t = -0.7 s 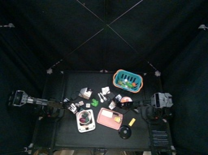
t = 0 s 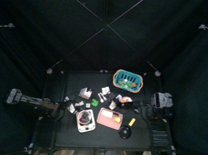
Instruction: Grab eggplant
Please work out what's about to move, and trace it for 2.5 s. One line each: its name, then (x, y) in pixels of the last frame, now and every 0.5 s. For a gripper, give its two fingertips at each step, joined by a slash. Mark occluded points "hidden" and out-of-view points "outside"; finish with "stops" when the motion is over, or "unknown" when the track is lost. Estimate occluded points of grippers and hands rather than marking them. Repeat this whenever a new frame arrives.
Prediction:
robot's left gripper: (79, 102)/(82, 108) (84, 110)/(84, 118) (83, 114)/(83, 122) (83, 115)/(82, 123) (84, 116)/(83, 124) (85, 116)/(84, 123)

